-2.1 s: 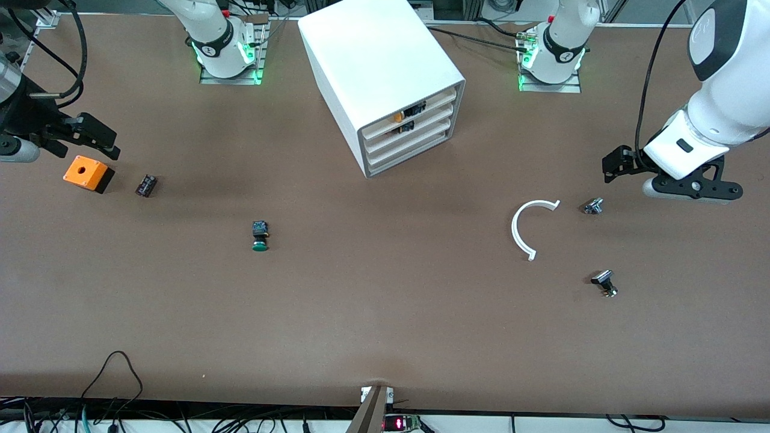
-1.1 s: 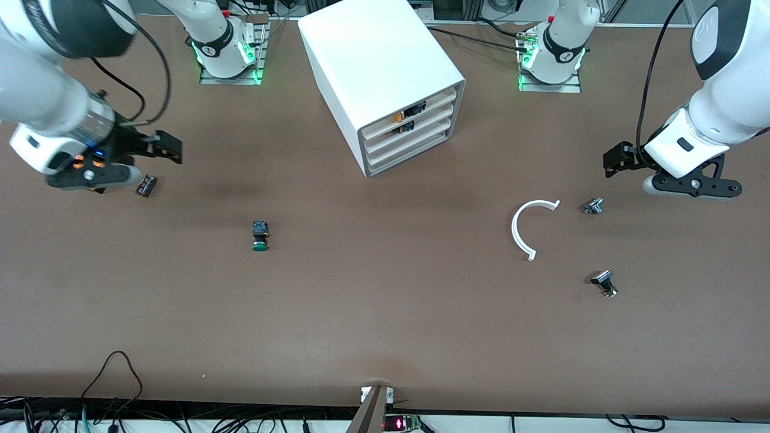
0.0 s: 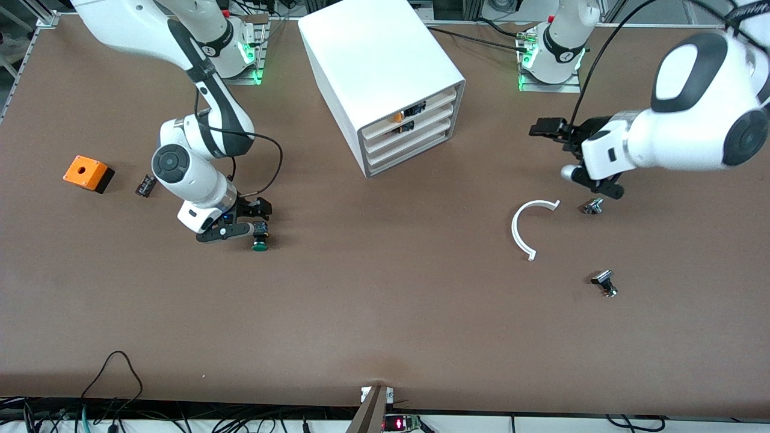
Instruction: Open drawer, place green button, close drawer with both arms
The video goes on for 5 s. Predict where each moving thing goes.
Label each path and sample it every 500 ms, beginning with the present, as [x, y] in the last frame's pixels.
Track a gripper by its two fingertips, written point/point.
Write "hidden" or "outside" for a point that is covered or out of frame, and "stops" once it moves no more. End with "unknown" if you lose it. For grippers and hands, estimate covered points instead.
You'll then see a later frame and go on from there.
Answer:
green push button: [260, 236] [260, 236] [260, 236] [260, 237] [256, 237] [275, 228] [293, 219] [324, 203] [373, 181] [413, 183] [426, 183]
white drawer: [393, 123] [393, 123] [393, 123] [393, 123] [393, 123] [393, 123] [393, 123] [410, 143] [422, 160] stops
robot's left gripper: [533, 132]/[565, 145] [490, 160]/[507, 177] [450, 151]/[458, 166] [437, 149]/[440, 162] [427, 143]/[428, 154] [419, 131]/[420, 141] [420, 136]/[420, 138] [436, 163]/[436, 166] [448, 180]/[449, 184] [468, 193]/[476, 201] [525, 194]/[549, 202]
robot's right gripper: [233, 223]/[264, 217] [247, 229]/[273, 223] [254, 231]/[267, 229] [256, 229]/[269, 230] [259, 222]/[272, 228] [278, 213]/[289, 223] [301, 202]/[311, 214] [336, 186]/[345, 200] [384, 165]/[392, 179] [421, 173]/[428, 185] [434, 173]/[440, 185]

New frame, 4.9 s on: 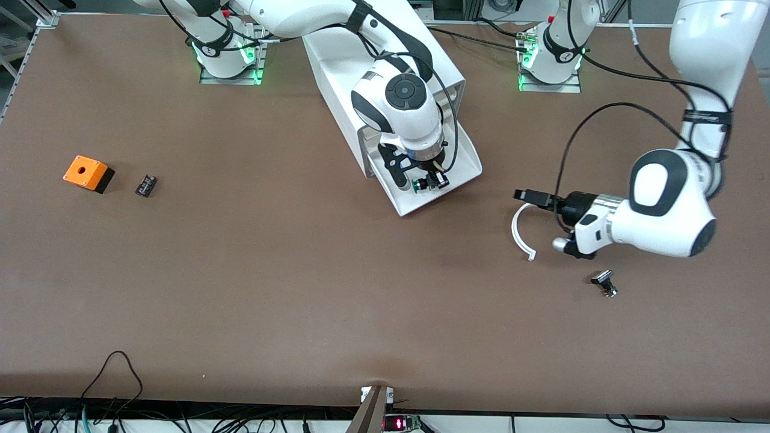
green push button: [426, 183] [429, 183] [430, 183] [430, 183] [430, 183] [430, 183] [430, 183] [430, 183] [430, 183] [418, 166] hidden
white drawer: [423, 162] [423, 162] [423, 162] [423, 162] [423, 162] [423, 162] [423, 162] [423, 162] [423, 162] [411, 146] [403, 135]
robot's left gripper: [515, 194]/[536, 202] [587, 194]/[626, 198] [612, 207]/[657, 209] [607, 214]/[651, 208] [580, 218]/[620, 206] [522, 246]/[556, 232] [477, 236]/[505, 221] [444, 210]/[471, 199] [437, 209]/[463, 199] [422, 189]/[449, 177] [410, 172]/[437, 161]
robot's right gripper: [433, 173]/[440, 185] [434, 170]/[442, 186] [411, 189]/[425, 218] [339, 214]/[357, 245] [272, 228]/[297, 255] [195, 220]/[229, 238] [131, 200]/[172, 209] [103, 160]/[149, 165] [98, 144]/[145, 149] [88, 145]/[133, 148] [85, 146]/[131, 148]

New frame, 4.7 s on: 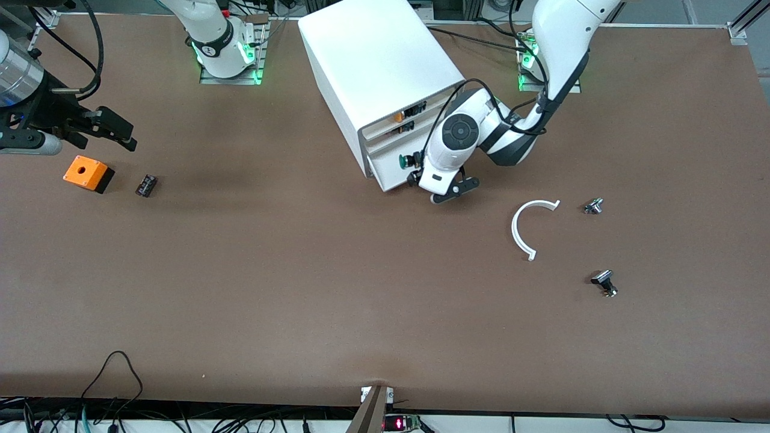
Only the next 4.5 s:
white drawer: [407, 140] [402, 133] [397, 127] stops
robot's left gripper: [417, 182]/[444, 170] [407, 167]/[434, 155] [401, 157]/[428, 146] [400, 157]/[426, 144] [427, 184]/[454, 166] [483, 192]/[517, 176] [548, 192]/[591, 186] [614, 177]/[662, 181] [626, 179]/[675, 185] [623, 174]/[671, 181]

